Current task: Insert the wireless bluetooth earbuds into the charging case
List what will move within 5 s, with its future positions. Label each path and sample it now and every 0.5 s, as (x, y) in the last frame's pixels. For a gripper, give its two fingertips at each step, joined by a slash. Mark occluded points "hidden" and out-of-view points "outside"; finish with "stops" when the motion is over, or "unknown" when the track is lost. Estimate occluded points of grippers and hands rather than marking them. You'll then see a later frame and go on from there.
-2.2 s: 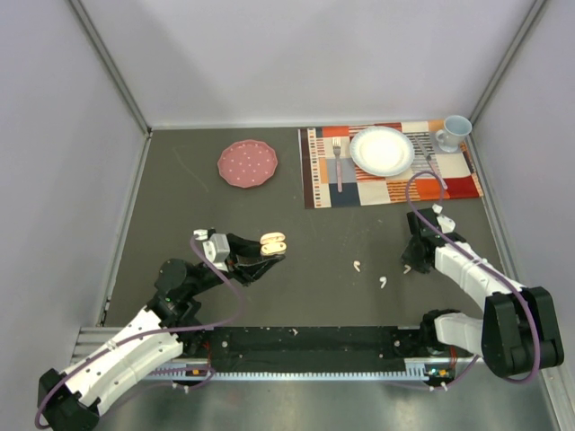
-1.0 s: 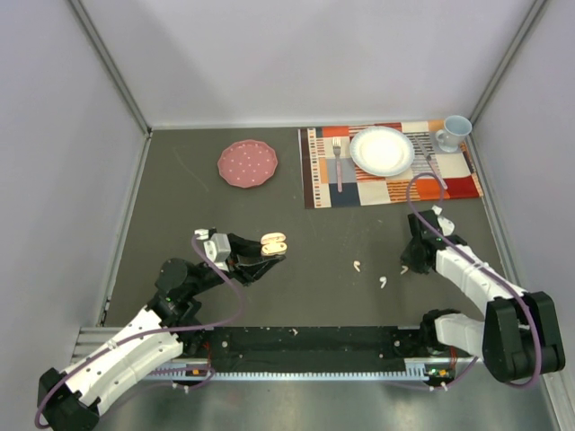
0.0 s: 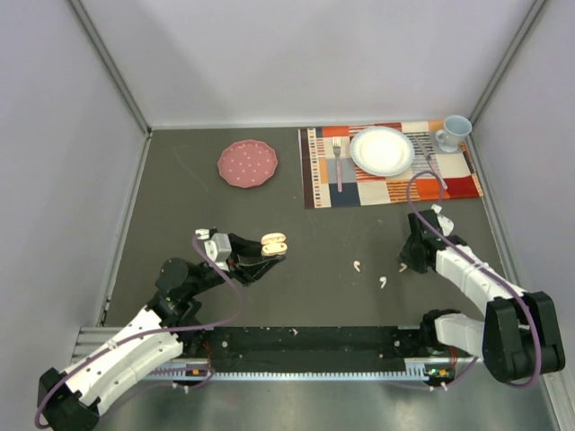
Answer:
beige earbud: (402, 267) (402, 267) (402, 267) (402, 267) (398, 266) hidden hidden hidden (297, 224) (290, 229) (282, 232)
robot's left gripper: (281, 246)/(284, 255) (282, 247)/(285, 255) (283, 247)/(286, 255) (283, 247)/(286, 256) (283, 248)/(286, 256) (283, 248)/(286, 256) (284, 247)/(287, 256) (287, 244)/(290, 252) (283, 239)/(287, 248) (281, 235)/(285, 244) (279, 235)/(283, 244)
robot's right gripper: (403, 261)/(410, 265) (403, 261)/(410, 265) (403, 261)/(409, 265) (404, 262)/(408, 264) (401, 261)/(405, 263) (384, 219)/(388, 220) (365, 200)/(369, 200) (322, 207)/(326, 204) (304, 215)/(307, 212) (286, 231)/(289, 227) (281, 229)/(284, 226)

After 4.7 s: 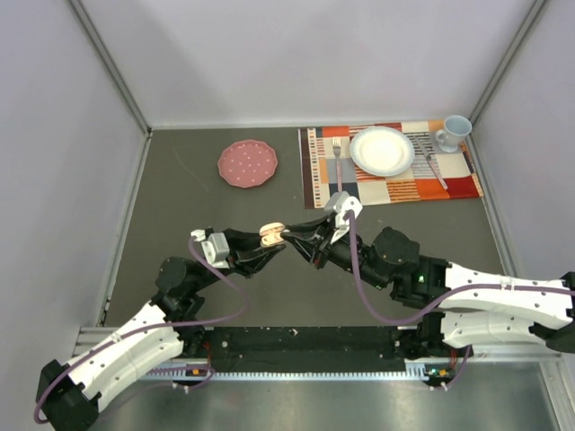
beige charging case: (272, 234) (270, 233) (269, 233) (270, 233) (270, 234) (269, 235) (268, 233) (264, 232) (262, 234) stops
beige earbud: (284, 233) (279, 231) (275, 229) (275, 230) (276, 232) (276, 237) (274, 235) (271, 234) (269, 236) stops
robot's right gripper: (283, 231)/(285, 227) (281, 225)/(284, 221) (275, 224)/(278, 220) (275, 224)/(278, 221) (276, 228)/(279, 224) (276, 235)/(279, 231) (272, 247)/(284, 228) (296, 229)/(325, 205) (347, 207)/(376, 212) (339, 241)/(371, 240) (343, 254)/(365, 250)

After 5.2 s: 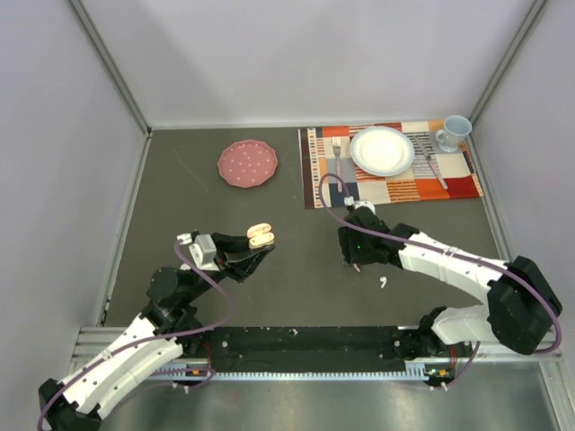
beige earbud: (357, 266) (357, 266) (357, 266) (357, 266) (357, 266) (357, 266) (357, 266) (357, 266) (357, 264) (358, 249) (358, 234)
robot's right gripper: (345, 259)/(363, 257) (346, 262)/(360, 260) (347, 260)/(360, 259) (351, 263)/(363, 262) (353, 263)/(361, 262) (354, 262)/(360, 262) (355, 262)/(359, 262) (353, 262)/(360, 261) (355, 262)/(360, 261) (355, 259)/(359, 259) (357, 234)/(360, 235)

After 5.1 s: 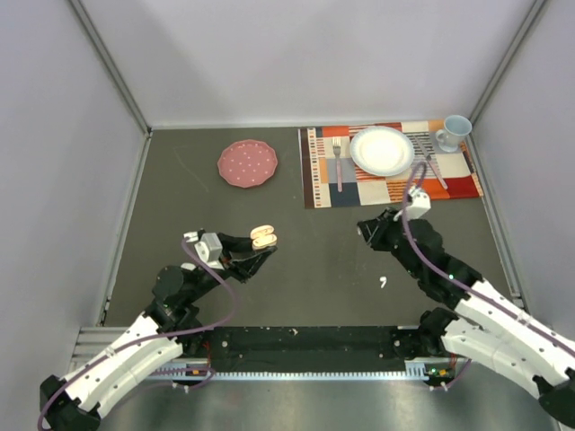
beige earbud: (358, 230) (338, 213) (319, 216) (301, 222) (289, 224) (281, 224) (273, 226) (269, 230) (269, 230) (269, 227) (270, 225)
robot's left gripper: (271, 238)/(275, 246) (274, 238)/(278, 245) (275, 237)/(279, 245) (276, 234)/(281, 242) (279, 234)/(283, 242) stops
robot's right gripper: (360, 222)/(364, 223) (339, 205)/(342, 204) (319, 212)/(321, 209) (301, 221)/(303, 217) (288, 223)/(290, 220) (281, 221)/(283, 218) (273, 225)/(275, 222) (270, 230)/(271, 228) (268, 230)/(269, 227) (269, 227)/(271, 225) (271, 224)/(273, 222)

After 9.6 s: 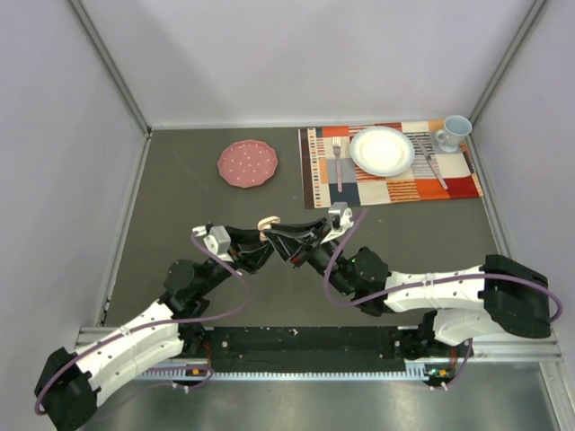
beige earbud: (266, 229) (265, 229) (264, 230) (264, 232) (264, 232) (263, 233) (262, 231) (262, 231) (262, 231) (262, 232) (283, 262)
robot's right gripper: (266, 227)/(271, 223) (269, 224)/(275, 219) (267, 221)/(270, 218) (263, 224)/(269, 218) (265, 224)/(276, 214) (280, 222)/(289, 213) (269, 235)/(279, 225) (268, 242)/(277, 232) (269, 232)/(279, 223) (265, 231)/(273, 225) (266, 232)/(272, 226)

